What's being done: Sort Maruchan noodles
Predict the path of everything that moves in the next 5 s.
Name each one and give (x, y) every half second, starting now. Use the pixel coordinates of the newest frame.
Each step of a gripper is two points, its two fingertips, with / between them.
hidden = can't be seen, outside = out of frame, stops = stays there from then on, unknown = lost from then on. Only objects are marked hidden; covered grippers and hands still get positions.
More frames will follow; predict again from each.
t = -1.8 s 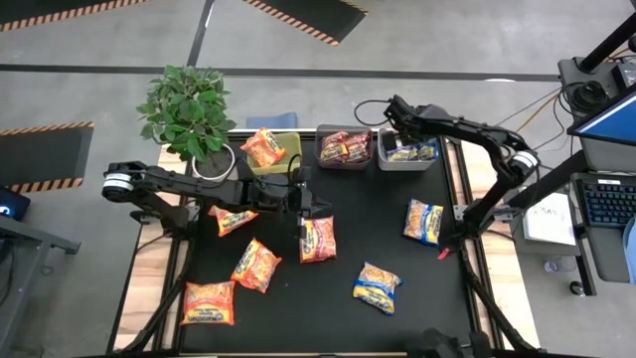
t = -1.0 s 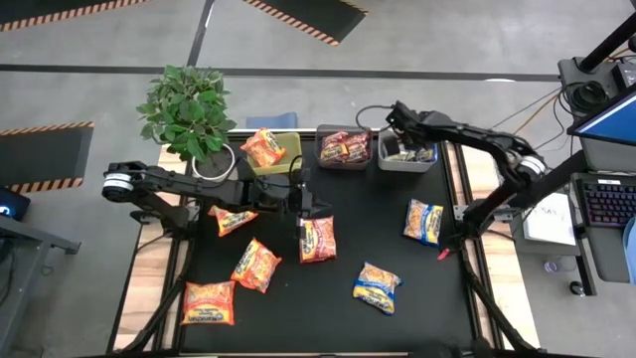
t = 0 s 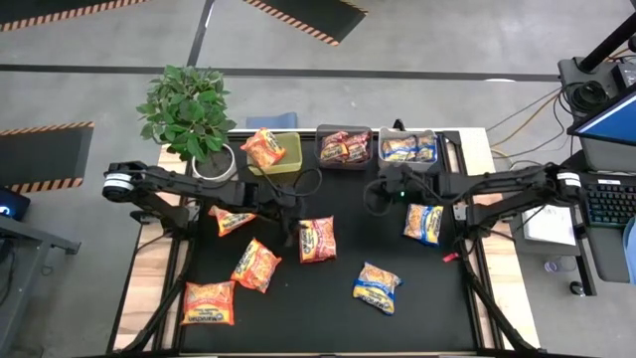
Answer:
orange noodle packet: (255, 266) (255, 266) (255, 266) (257, 265) (267, 257) (284, 243) (286, 235) (286, 227) (286, 186) (292, 140) (290, 128)
left gripper: (299, 232)/(304, 221) (271, 257)/(288, 244) (247, 267)/(271, 256) (248, 269)/(266, 260) (262, 261)/(270, 254) (282, 243)/(287, 237) (285, 236)/(289, 230) (280, 230)/(284, 215) (262, 218)/(268, 190) (259, 206)/(269, 173) (259, 204)/(269, 170)
right gripper: (369, 195)/(369, 179) (350, 213)/(350, 194) (344, 215)/(344, 196) (343, 217)/(343, 197) (333, 225)/(334, 205) (310, 237)/(313, 216) (298, 236)/(300, 218) (291, 228)/(293, 218) (291, 189)/(293, 184) (293, 152)/(296, 147) (288, 142)/(292, 138)

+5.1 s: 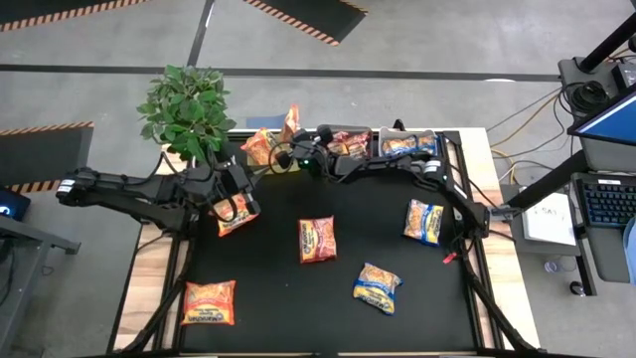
orange noodle packet: (289, 127) (291, 131) (292, 134) (292, 136) (292, 137) (292, 138) (292, 138) (292, 140) stops
left gripper: (259, 204)/(269, 170) (259, 204)/(269, 171) (260, 204)/(269, 171) (260, 204)/(269, 172) (267, 198)/(271, 168) (283, 183)/(278, 157) (295, 169)/(284, 149) (297, 158)/(291, 145) (298, 169)/(295, 158) (299, 195)/(298, 181) (300, 220)/(302, 204)
right gripper: (287, 141)/(291, 137) (288, 144)/(292, 140) (287, 146)/(294, 142) (287, 149)/(295, 143) (292, 165)/(301, 158) (307, 203)/(312, 193) (319, 234)/(321, 222) (321, 234)/(323, 225) (323, 234)/(325, 227) stops

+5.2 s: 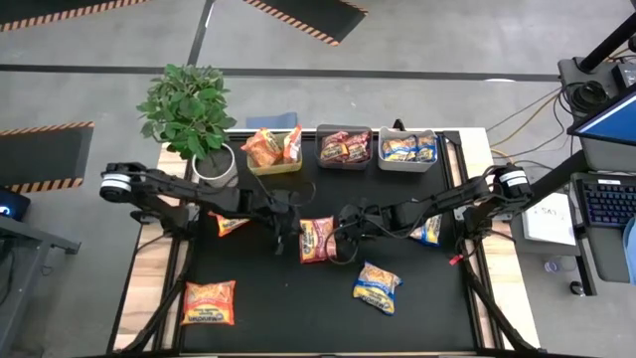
red noodle packet: (317, 240) (315, 238) (313, 237) (313, 236) (314, 235) (315, 234) (316, 229) (339, 189) (368, 146) (380, 140) (384, 143)
left gripper: (300, 231)/(303, 213) (301, 234)/(304, 220) (303, 237)/(306, 227) (303, 237)/(305, 231) (304, 236)/(306, 231) (303, 232)/(305, 223) (299, 225)/(301, 210) (305, 206)/(306, 194) (323, 187)/(322, 183) (342, 170)/(340, 167) (345, 151)/(342, 148)
right gripper: (329, 236)/(330, 228) (332, 233)/(333, 221) (334, 231)/(335, 214) (324, 231)/(326, 214) (312, 231)/(318, 215) (312, 229)/(316, 218) (315, 222)/(317, 217) (341, 191)/(343, 186) (372, 155)/(374, 150) (381, 149)/(384, 144) (383, 150)/(386, 146)

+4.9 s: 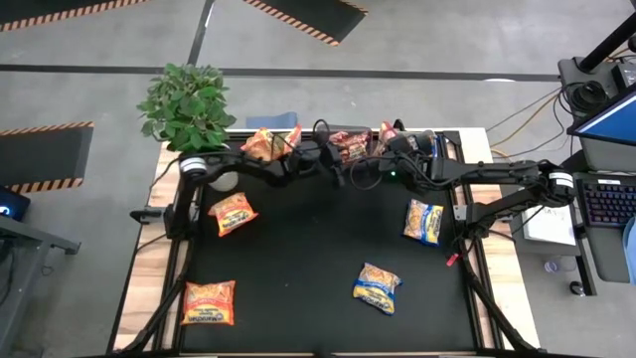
red noodle packet: (384, 142) (384, 143) (380, 143) (369, 138) (355, 128) (347, 126) (342, 132) (340, 136) (339, 140) stops
left gripper: (346, 152)/(343, 149) (340, 149)/(337, 146) (335, 149)/(332, 146) (332, 149)/(329, 146) (329, 148)/(326, 145) (328, 148)/(325, 145) (327, 148)/(324, 145) (325, 148)/(322, 145) stops
right gripper: (383, 150)/(386, 145) (383, 151)/(386, 146) (380, 150)/(383, 145) (369, 147)/(372, 142) (353, 140)/(357, 136) (344, 138)/(348, 134) (339, 140)/(343, 136) (338, 140)/(346, 136) (338, 140)/(349, 136) (333, 148)/(344, 142) (335, 149)/(346, 142)

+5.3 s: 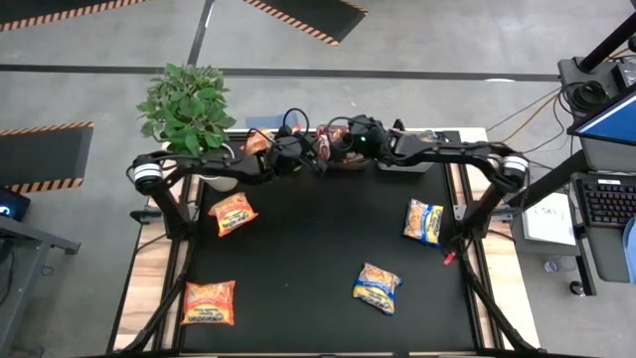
blue noodle packet: (423, 222) (423, 222) (423, 222) (423, 222) (423, 222) (394, 222) (363, 222) stops
left gripper: (320, 145)/(318, 141) (333, 180)/(332, 176) (321, 206)/(321, 203) (313, 207)/(313, 204) (315, 206)/(315, 203) (316, 206)/(316, 203) (322, 210)/(321, 204) (341, 215)/(341, 208) (344, 220)/(344, 214) (347, 226)/(347, 220) (354, 232)/(354, 225)
right gripper: (338, 149)/(348, 140) (354, 189)/(355, 176) (392, 226)/(396, 211) (408, 230)/(415, 214) (413, 229)/(420, 215) (386, 226)/(392, 213) (360, 223)/(365, 212) (373, 219)/(376, 207) (372, 215)/(373, 204) stops

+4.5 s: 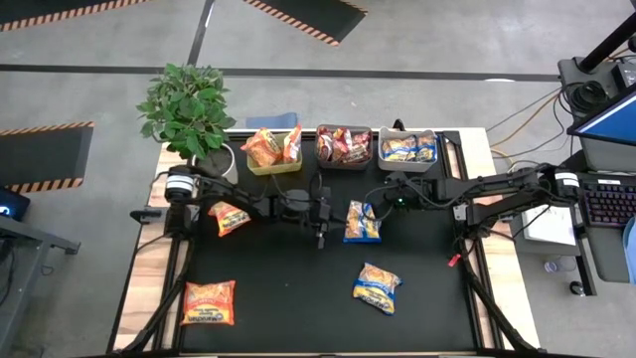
blue noodle packet: (363, 222) (363, 222) (363, 222) (363, 222) (363, 222) (362, 222) (362, 221) (362, 213) (367, 176) (396, 135) (406, 140)
left gripper: (347, 226)/(347, 220) (354, 232)/(354, 225) (353, 232)/(353, 228) (354, 233)/(354, 229) (354, 234)/(354, 230) (353, 234)/(353, 230) (353, 234)/(353, 229) (356, 232)/(355, 223) (349, 228)/(352, 214) (342, 218)/(344, 203) (338, 218)/(340, 204)
right gripper: (372, 212)/(371, 201) (371, 212)/(370, 201) (372, 215)/(371, 203) (371, 217)/(371, 206) (364, 217)/(368, 209) (363, 216)/(365, 211) (363, 214)/(365, 210) (365, 207)/(367, 203) (374, 177)/(376, 172) (395, 146)/(399, 142) (401, 148)/(405, 144)

